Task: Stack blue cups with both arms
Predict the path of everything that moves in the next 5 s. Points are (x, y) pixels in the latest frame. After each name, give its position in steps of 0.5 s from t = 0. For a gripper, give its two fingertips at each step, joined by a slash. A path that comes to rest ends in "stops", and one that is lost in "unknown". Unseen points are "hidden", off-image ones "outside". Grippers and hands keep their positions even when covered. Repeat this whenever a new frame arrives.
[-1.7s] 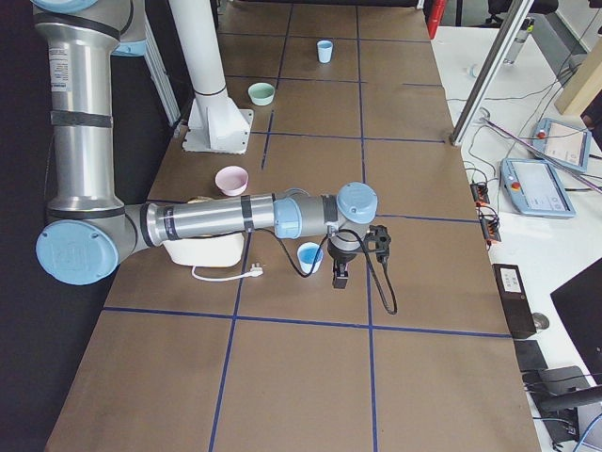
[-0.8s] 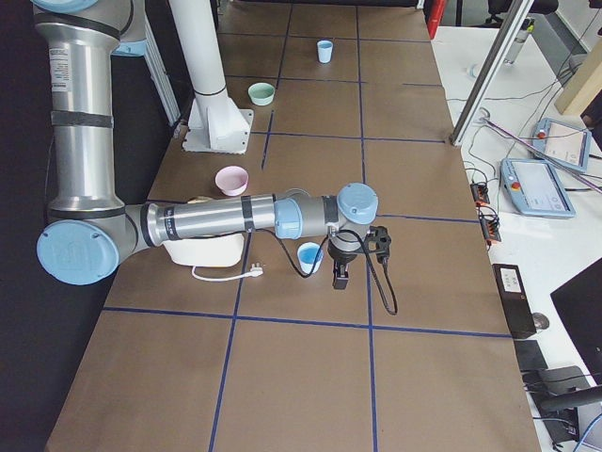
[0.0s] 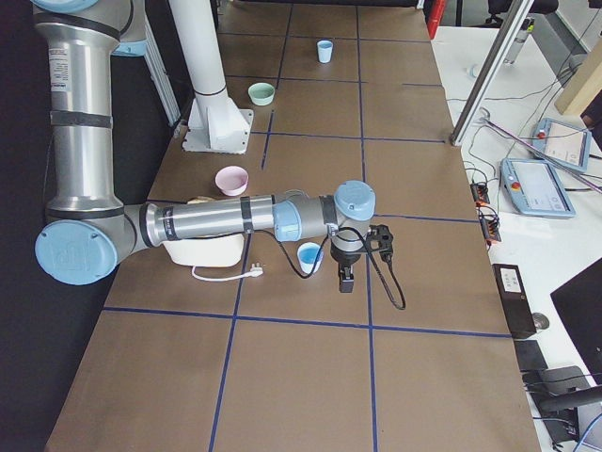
light blue cup: (325, 52) (325, 52) (325, 52) (325, 52) (325, 52) (325, 52) (329, 62) (341, 89) (350, 106) (358, 120) (361, 128)
robot's left gripper: outside outside/(330, 1) (329, 16)/(327, 22) (320, 34)/(320, 41) (319, 41)/(318, 48) (321, 45)/(320, 52) (324, 54)/(324, 55) (336, 84)/(336, 84) (352, 117)/(352, 117) (358, 124)/(358, 124) (356, 124)/(356, 125)
robot's right gripper: (340, 260)/(344, 289) (340, 260)/(343, 289) (338, 255)/(341, 284) (337, 254)/(340, 284) (336, 255)/(339, 284) (335, 255)/(338, 284) (334, 253)/(338, 282) (335, 252)/(339, 280) (336, 248)/(340, 277) stops

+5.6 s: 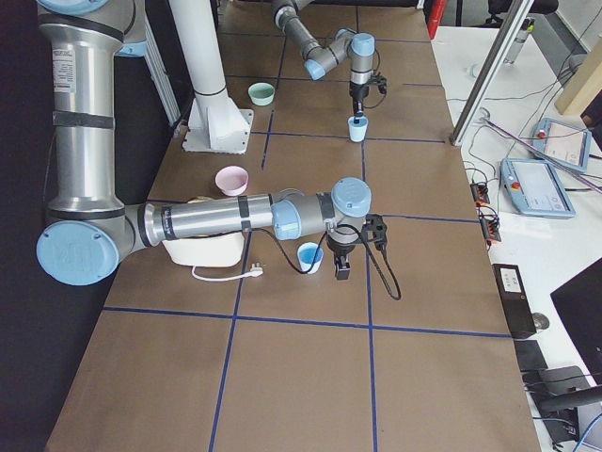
light blue cup: (309, 258) (309, 258) (309, 258) (309, 258) (309, 258) (309, 258) (310, 258) (311, 256) (315, 247) (337, 182) (351, 139)
robot's left gripper: (352, 126)/(352, 126) (348, 124)/(348, 125) (342, 127)/(343, 127) (341, 118)/(343, 128) (346, 104)/(348, 113) (347, 102)/(349, 111) (347, 101)/(349, 111) (347, 101)/(349, 110) (347, 96)/(349, 105) (346, 86)/(348, 94) (342, 75)/(345, 83)
robot's right gripper: (335, 246)/(339, 274) (334, 246)/(339, 274) (334, 246)/(338, 274) (333, 244)/(338, 272) (322, 248)/(328, 275) (309, 258)/(314, 284) (310, 260)/(315, 286) (312, 267)/(315, 284) (316, 257)/(316, 258) (342, 192)/(342, 193) (351, 130)/(351, 131)

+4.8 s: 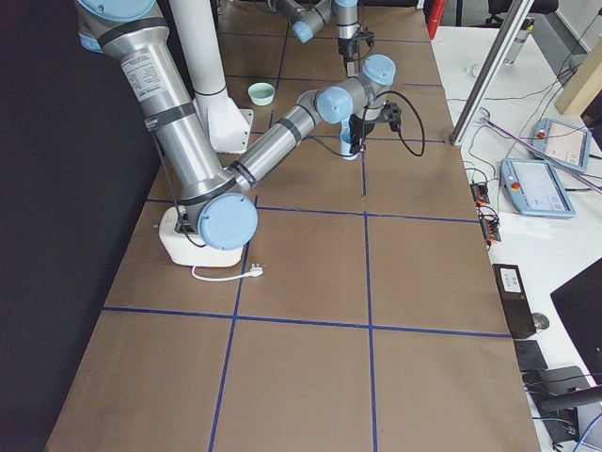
light blue cup: (350, 145) (352, 130) (354, 115) (354, 111) (352, 118) (351, 126) (351, 126) hidden hidden (351, 126) (351, 126)
robot's left gripper: (345, 81)/(347, 89) (340, 71)/(342, 79) (340, 71)/(342, 78) (340, 70)/(342, 78) (339, 69)/(341, 77) (339, 69)/(341, 76) (339, 62)/(341, 70) (349, 30)/(347, 37) (358, 5)/(352, 12) outside outside
robot's right gripper: (352, 151)/(352, 152) (352, 118)/(352, 119) (352, 114)/(352, 114) (351, 116)/(351, 116) (349, 119)/(349, 120) (349, 118)/(348, 124) (352, 114)/(348, 131) (359, 153)/(360, 174) (357, 206)/(364, 230) (348, 253)/(358, 282) (350, 264)/(361, 294)

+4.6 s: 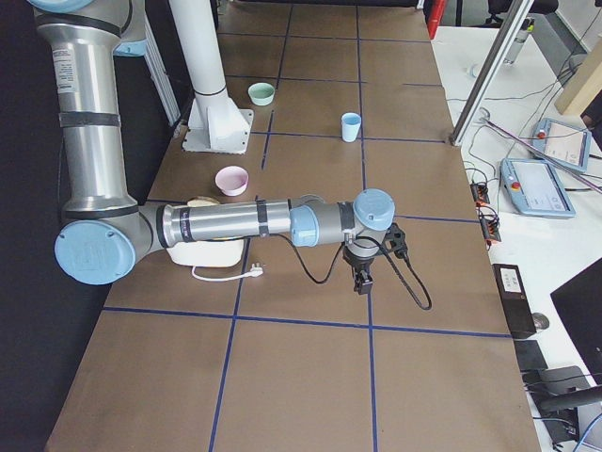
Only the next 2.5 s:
robot's right gripper: (347, 260)/(358, 289) (351, 264)/(362, 294) (350, 265)/(361, 295) (347, 272)/(358, 301) (337, 270)/(347, 300) (338, 268)/(348, 298)

